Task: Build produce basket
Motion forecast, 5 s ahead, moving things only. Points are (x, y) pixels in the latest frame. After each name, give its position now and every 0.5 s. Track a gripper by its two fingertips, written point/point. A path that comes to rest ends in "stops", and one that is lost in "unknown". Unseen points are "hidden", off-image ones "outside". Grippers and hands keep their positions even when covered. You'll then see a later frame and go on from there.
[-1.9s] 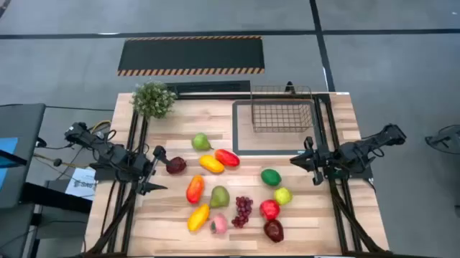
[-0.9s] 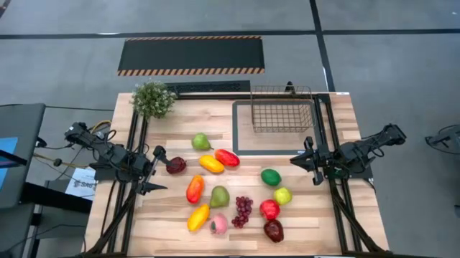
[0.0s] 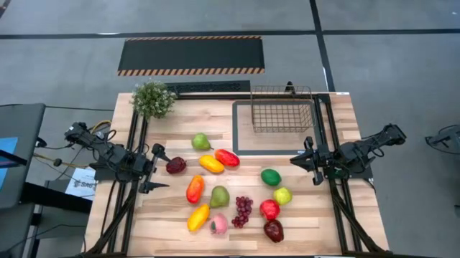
robot's left gripper: (176, 165)/(168, 185) (177, 167)/(167, 179) (175, 145)/(173, 148) (173, 142)/(173, 144) (172, 140)/(171, 139) (162, 126)/(149, 126) (158, 120)/(149, 127) (161, 118)/(157, 126) (161, 119)/(160, 127) (163, 122)/(164, 128) (163, 122)/(165, 128)
robot's right gripper: (290, 162)/(289, 159) (290, 162)/(289, 159) (290, 162)/(289, 159) (293, 145)/(292, 144) (295, 134)/(294, 134) (314, 119)/(311, 117) (291, 160)/(292, 155) (286, 205)/(290, 195) (281, 208)/(284, 193) (284, 205)/(282, 187) (281, 207)/(278, 189)

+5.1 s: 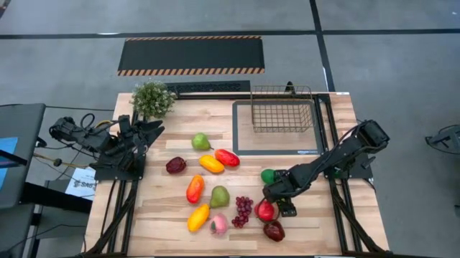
yellow-green apple: hidden hidden (282, 191) (279, 138) (289, 115) (289, 117) (289, 120) (292, 120) stops
robot's right gripper: (281, 207)/(278, 190) (280, 206)/(279, 191) (279, 198)/(280, 184) (272, 141)/(280, 131) (281, 109)/(294, 106) (280, 115)/(293, 113) (281, 119)/(294, 118) (286, 120)/(299, 118) (286, 120)/(301, 119) (286, 121)/(302, 118) (273, 109)/(287, 101)

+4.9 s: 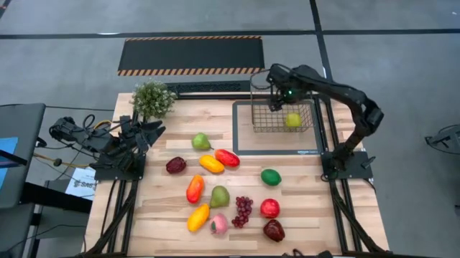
bright red apple: (270, 209) (270, 209) (270, 209) hidden hidden hidden (283, 209) stops
robot's left gripper: (163, 123)/(165, 128) (163, 124)/(166, 128) (165, 126)/(167, 132) (166, 129)/(168, 135) stops
robot's right gripper: (277, 108)/(293, 101) (269, 153)/(279, 138) (279, 200)/(280, 179) (269, 213)/(270, 193) (267, 216)/(268, 197) (269, 217)/(270, 199) (273, 214)/(274, 199) (289, 206)/(295, 191) (286, 206)/(291, 191) (281, 201)/(290, 183) (284, 204)/(295, 187)

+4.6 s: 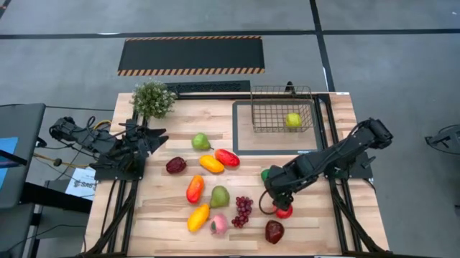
bright red apple: (283, 209) (283, 208) (284, 206) (284, 204) (283, 204) (280, 204) (277, 180) (286, 115) (291, 104) stops
robot's right gripper: (281, 200)/(290, 183) (284, 207)/(295, 191) (280, 210)/(291, 194) (281, 212)/(291, 196) (279, 209)/(287, 195) (278, 211)/(285, 199) (277, 187)/(285, 176) (282, 121)/(294, 117) (285, 103)/(298, 102) stops

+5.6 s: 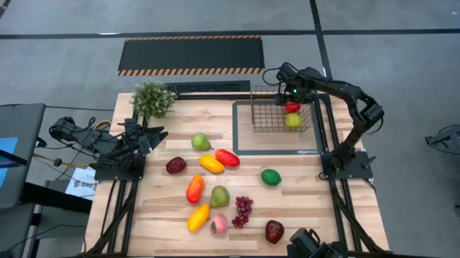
dark red apple: (275, 231) (275, 231) (275, 231) hidden hidden hidden hidden hidden hidden (266, 113) (271, 105)
robot's left gripper: (164, 128)/(168, 133) (165, 129)/(168, 133) (166, 132)/(169, 137) (167, 134)/(170, 140) stops
robot's right gripper: (285, 105)/(302, 103) (286, 105)/(302, 103) (279, 143)/(291, 133) (275, 214)/(274, 194) (278, 235)/(266, 215) (280, 236)/(267, 219) (277, 234)/(265, 219) (273, 233)/(267, 219) (259, 184)/(262, 169) (271, 107)/(281, 95) (270, 109)/(275, 98)

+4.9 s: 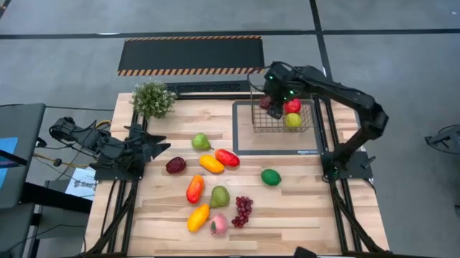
dark red apple: (269, 102) (277, 114) (279, 120) (281, 121) (283, 122) hidden hidden hidden hidden (282, 121) (282, 121)
robot's right gripper: (270, 108)/(275, 97) (277, 118)/(281, 108) (279, 124)/(281, 114) (283, 128)/(285, 117) (284, 128)/(287, 114) (284, 123)/(288, 109) (280, 141)/(287, 128) (270, 169)/(276, 153) (268, 183)/(274, 168) (269, 184)/(275, 172) (263, 176)/(267, 165)

